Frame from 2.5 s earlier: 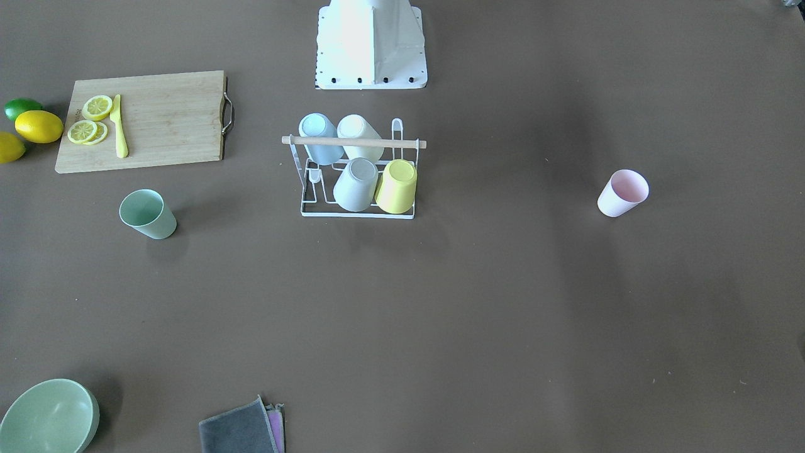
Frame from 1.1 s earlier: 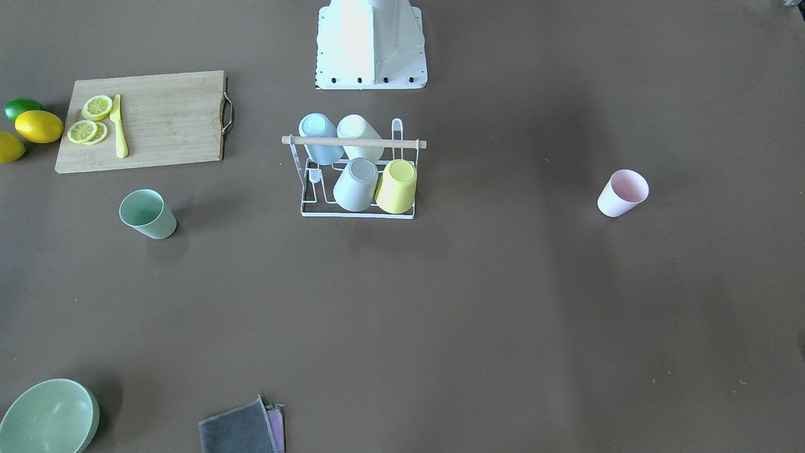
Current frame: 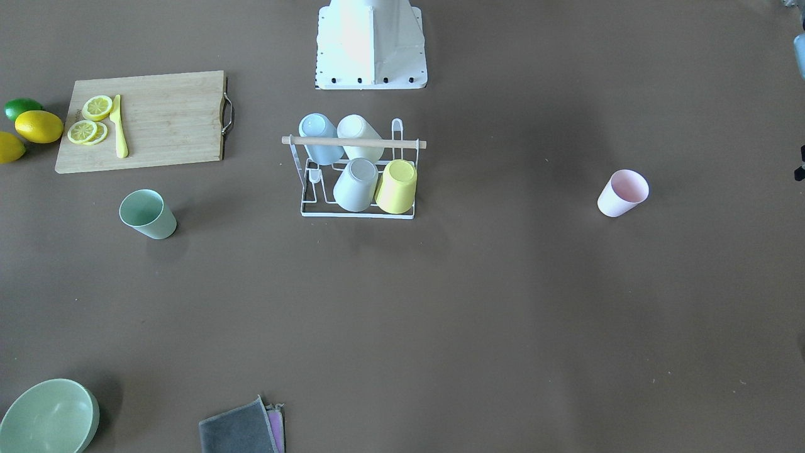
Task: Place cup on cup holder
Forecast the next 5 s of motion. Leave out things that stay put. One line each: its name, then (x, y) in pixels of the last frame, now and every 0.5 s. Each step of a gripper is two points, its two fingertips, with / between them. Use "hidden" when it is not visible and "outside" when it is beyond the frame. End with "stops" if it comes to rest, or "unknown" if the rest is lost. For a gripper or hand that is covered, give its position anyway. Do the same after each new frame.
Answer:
robot's left gripper: outside/(799, 176) outside/(761, 196) (776, 236)/(723, 211) (769, 240)/(717, 209) (781, 238)/(724, 204) (744, 239)/(693, 203) (718, 239)/(672, 203) (678, 238)/(643, 201) (628, 215)/(611, 178) (614, 213)/(602, 175) (608, 211)/(598, 174)
robot's right gripper: outside outside (71, 187)/(12, 203) (120, 212)/(60, 228) (160, 205)/(107, 223) (169, 210)/(119, 234) (175, 214)/(129, 243) (174, 213)/(132, 245) (170, 211)/(129, 244) stops

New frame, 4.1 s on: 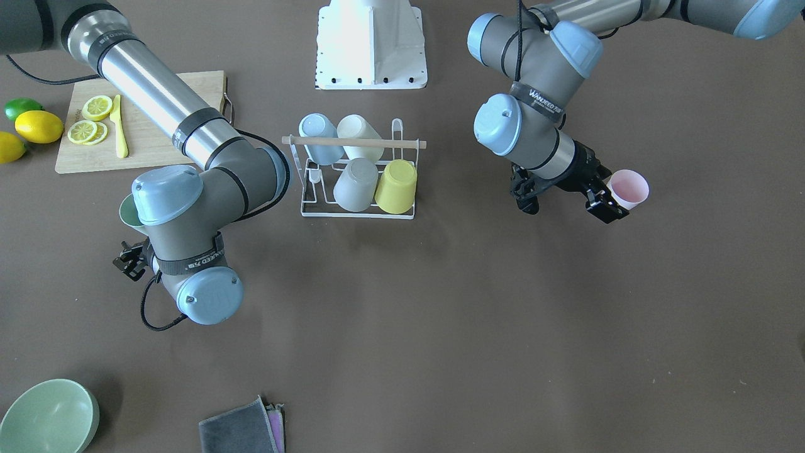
mint green cup: (148, 214) (148, 214) (148, 214) (147, 213) (146, 213) (146, 212) (146, 211) (145, 211) (144, 209) (142, 208) (136, 230)
pink cup: (623, 193) (623, 193) (623, 193) (623, 193) (623, 193) (628, 193) (633, 194) (642, 191) (654, 185) (666, 179) (661, 190)
robot's left gripper: (623, 213)/(608, 176) (612, 213)/(601, 176) (608, 210)/(598, 173) (616, 209)/(606, 172) (624, 212)/(615, 176) (633, 215)/(625, 180) (643, 216)/(635, 180) (651, 211)/(645, 182) (667, 206)/(664, 177) (683, 205)/(679, 174) (701, 214)/(692, 184)
robot's right gripper: (170, 211)/(130, 244) (168, 209)/(129, 241) (169, 207)/(129, 237) (164, 207)/(124, 236) (168, 206)/(129, 234) (166, 203)/(128, 232) (168, 198)/(131, 227) (170, 193)/(133, 222) (167, 192)/(137, 216) (158, 197)/(131, 220) (143, 201)/(114, 227)

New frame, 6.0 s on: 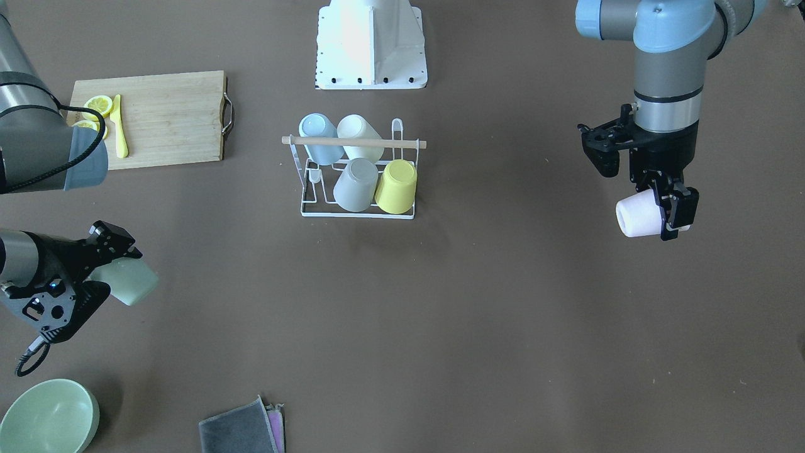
mint green cup: (123, 277) (121, 274) (120, 270) (123, 264) (147, 248) (201, 223) (252, 199) (297, 181) (307, 171) (313, 163) (315, 158)
pink cup: (650, 213) (628, 199) (605, 185) (577, 163) (532, 121) (482, 98) (437, 82) (408, 83) (400, 90) (394, 99) (391, 103)
robot's left gripper: (667, 238)/(647, 213) (663, 241)/(632, 219) (631, 230)/(597, 209) (582, 192)/(549, 171) (519, 126)/(492, 102) (471, 89)/(453, 62) (425, 111)/(411, 82) (396, 107)/(385, 81) (389, 113)/(379, 88) (382, 122)/(372, 98) (383, 127)/(373, 102)
robot's right gripper: (138, 254)/(110, 285) (144, 270)/(117, 305) (147, 267)/(119, 303) (139, 245)/(112, 285) (191, 224)/(165, 265) (241, 202)/(217, 242) (273, 188)/(249, 226) (317, 169)/(298, 202) (329, 150)/(312, 180) stops

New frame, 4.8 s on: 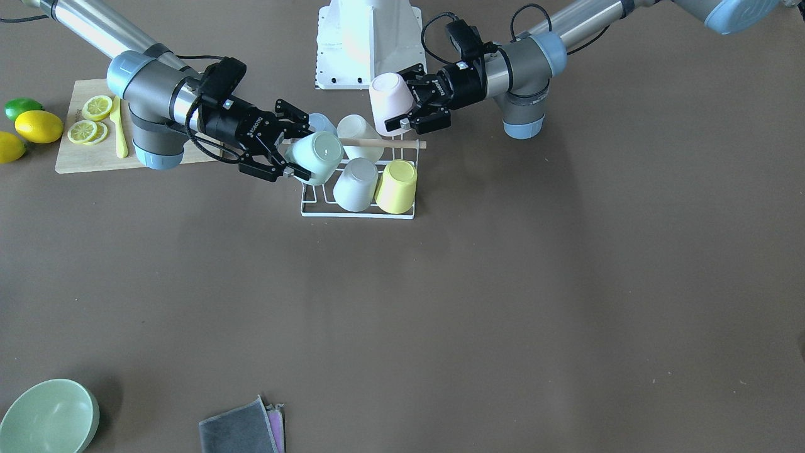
mint green cup: (316, 159) (314, 158) (312, 158) (311, 157) (312, 172) (313, 186) stops
pink cup: (391, 103) (391, 103) (391, 103) (391, 103) (395, 122) (399, 138) stops
robot's left gripper: (383, 126)/(372, 102) (384, 127)/(374, 103) (382, 124)/(373, 100) (382, 124)/(373, 100) (388, 126)/(375, 94) (390, 122)/(376, 90) (439, 108)/(420, 78) (516, 164)/(485, 135) (612, 227)/(571, 204) (683, 240)/(634, 222) (719, 230)/(663, 216)
robot's right gripper: (329, 148)/(313, 177) (327, 149)/(311, 177) (325, 149)/(309, 178) (325, 147)/(309, 176) (320, 139)/(299, 178) (286, 144)/(264, 184) (204, 165)/(182, 209) (119, 196)/(84, 237) (17, 205)/outside outside outside

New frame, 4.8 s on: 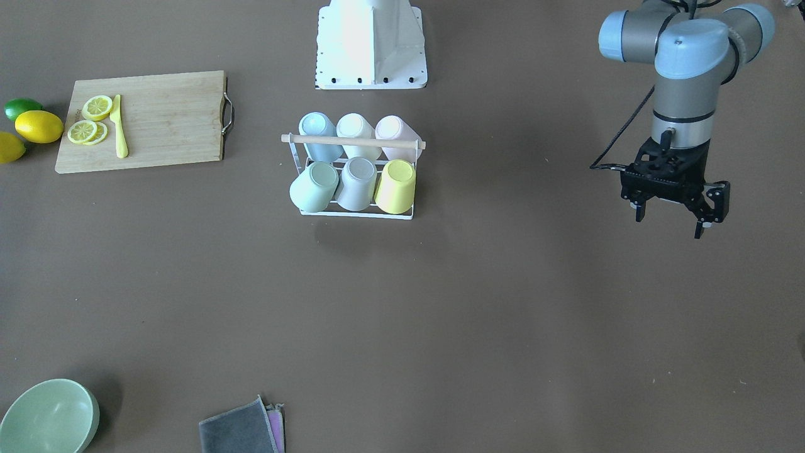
robot's left gripper: (701, 234)/(646, 219) (762, 213)/(709, 203) outside/(797, 156) outside outside outside outside outside outside outside outside

